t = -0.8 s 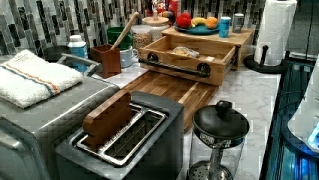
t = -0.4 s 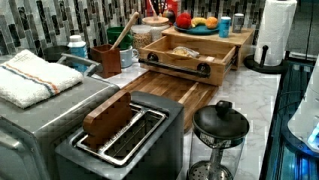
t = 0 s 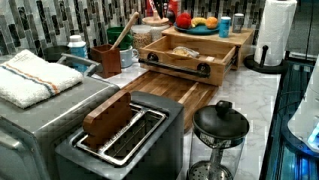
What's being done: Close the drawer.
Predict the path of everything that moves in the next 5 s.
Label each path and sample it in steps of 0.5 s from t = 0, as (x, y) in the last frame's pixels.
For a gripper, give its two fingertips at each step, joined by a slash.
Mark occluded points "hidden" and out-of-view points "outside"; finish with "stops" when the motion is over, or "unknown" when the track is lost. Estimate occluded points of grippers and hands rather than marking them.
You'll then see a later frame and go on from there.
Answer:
wooden drawer with black handle: (186, 59) (186, 59) (186, 59) (186, 59) (186, 59) (186, 59) (186, 59) (188, 58) (192, 54) (198, 50) (204, 45)
black robot gripper: (160, 17)/(165, 14) (153, 22)/(167, 16) (147, 27)/(161, 22) (145, 37)/(149, 35) (153, 58)/(156, 57) (165, 74)/(168, 72) (167, 79)/(169, 78) (168, 78)/(170, 77) (173, 73)/(175, 72) (179, 67)/(181, 65) (188, 59)/(190, 58)

